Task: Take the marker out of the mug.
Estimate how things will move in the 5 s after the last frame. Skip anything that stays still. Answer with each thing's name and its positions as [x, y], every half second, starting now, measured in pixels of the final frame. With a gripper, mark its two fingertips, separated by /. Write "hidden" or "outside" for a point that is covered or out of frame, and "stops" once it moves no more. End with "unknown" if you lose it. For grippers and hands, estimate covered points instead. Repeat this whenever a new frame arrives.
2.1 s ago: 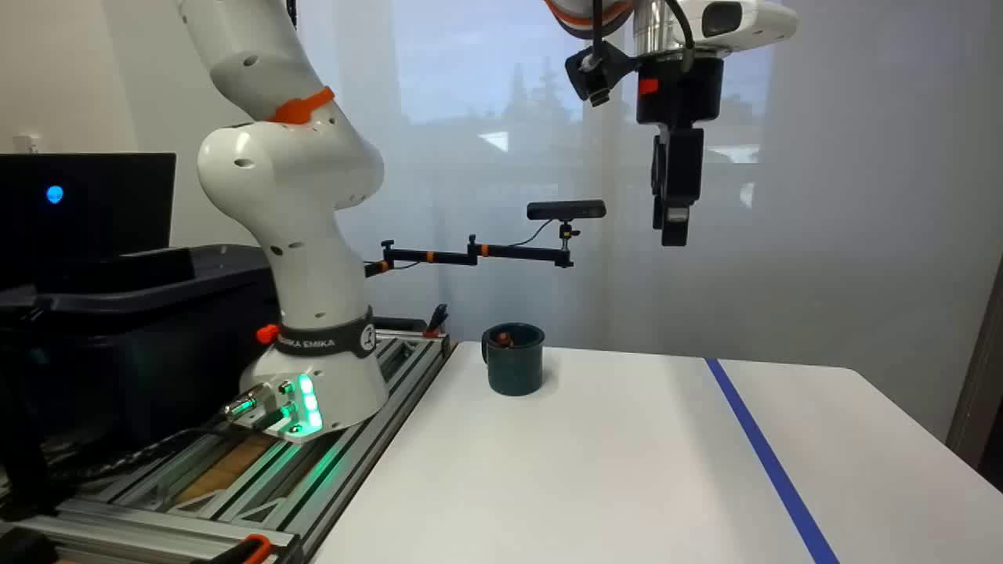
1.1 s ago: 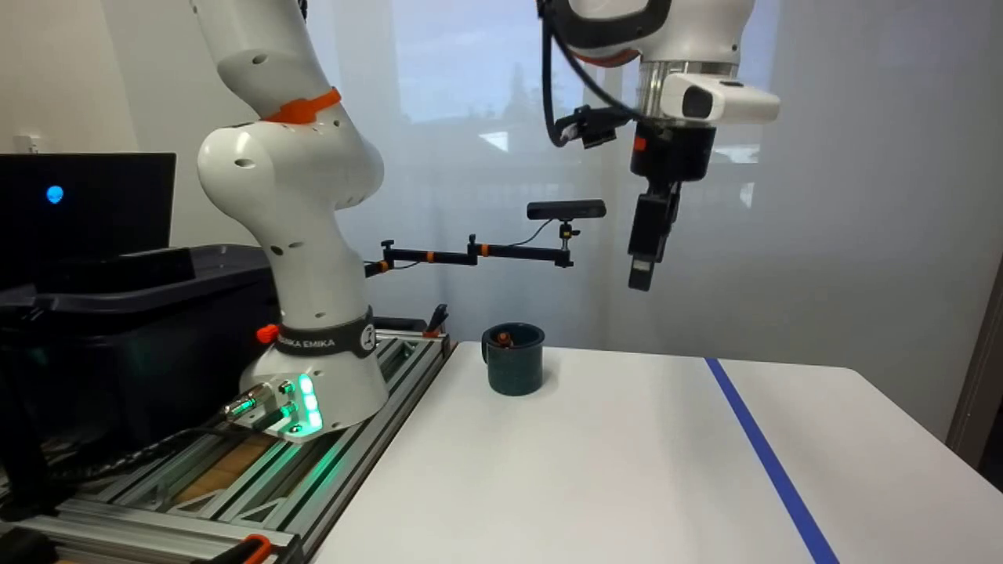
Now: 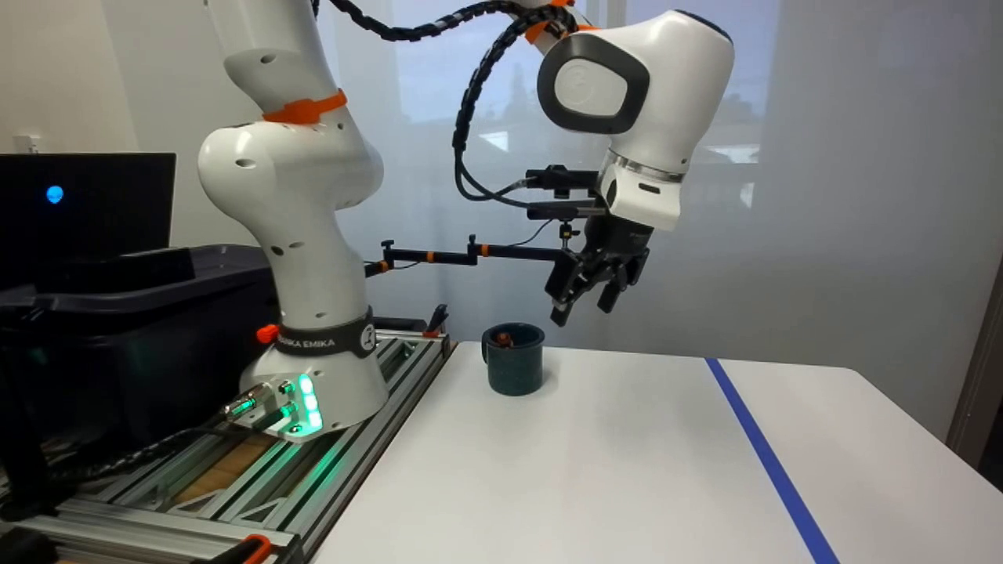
gripper: [558, 324]/[600, 312] [535, 309]/[585, 299] [513, 302]/[565, 296] [513, 303]/[566, 298] [490, 304]/[541, 301] [473, 322]/[523, 319] [475, 345]/[523, 336] [476, 343]/[522, 330] [484, 341]/[513, 332] stops

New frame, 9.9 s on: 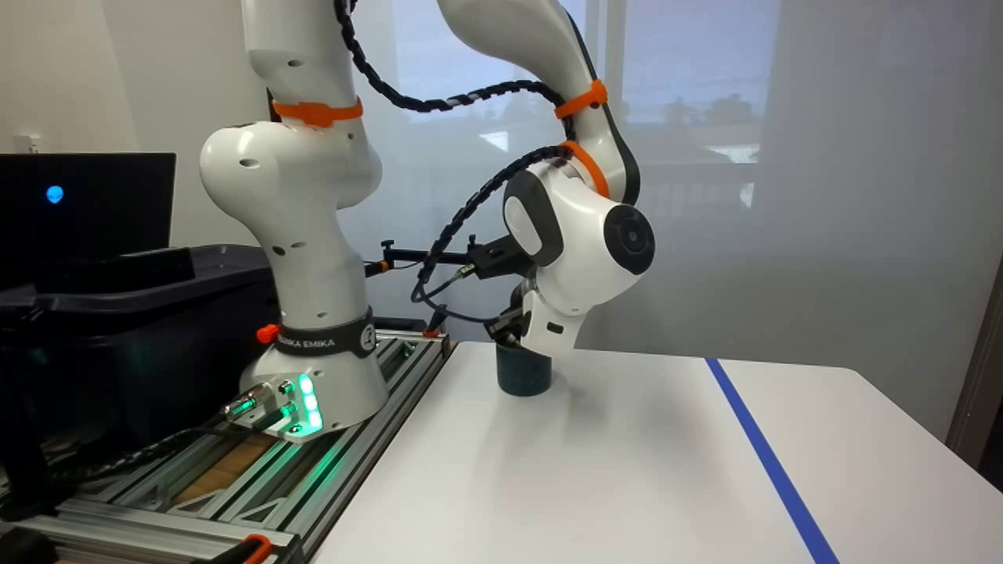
red-brown Expo marker: hidden hidden hidden [516, 354] [516, 353] [516, 352] [516, 352] [516, 349] [517, 340] [530, 311] [559, 332]
gripper: [492, 333]/[506, 325] [497, 327]/[497, 327] [492, 330]/[500, 325] [500, 335]/[519, 323] [506, 335]/[523, 324] [500, 336]/[515, 327] [496, 337]/[509, 329] [500, 341]/[511, 333] [503, 334]/[510, 329] [513, 295]/[521, 290] [541, 319]/[550, 314]

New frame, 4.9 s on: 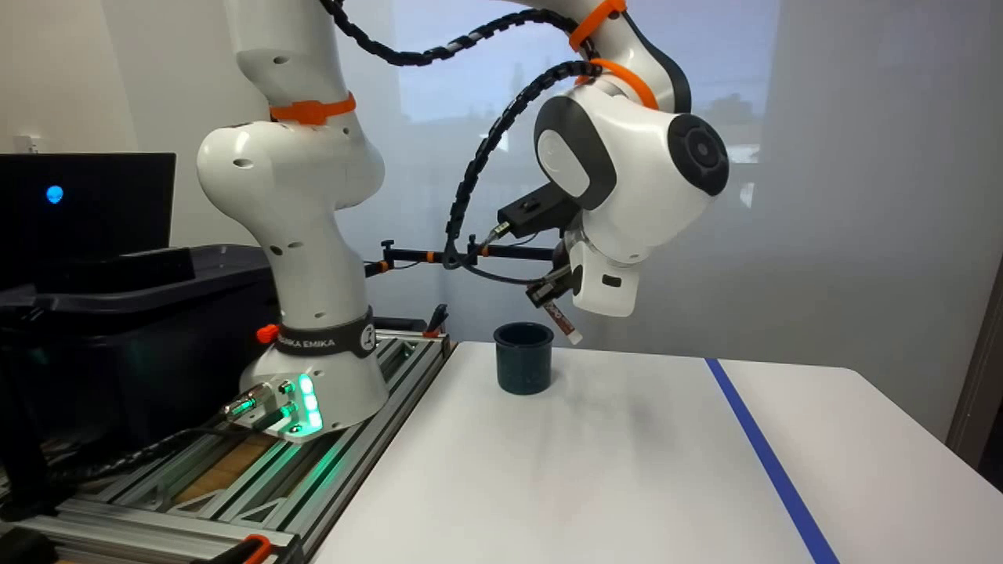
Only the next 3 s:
red-brown Expo marker: [555, 313] [572, 384] [581, 446] [579, 453] stops
gripper: [535, 302]/[543, 296] [553, 375]/[562, 369] [556, 435]/[565, 430] [550, 447]/[571, 436] [531, 413]/[575, 392] [544, 387]/[579, 365] [572, 329]/[587, 320]

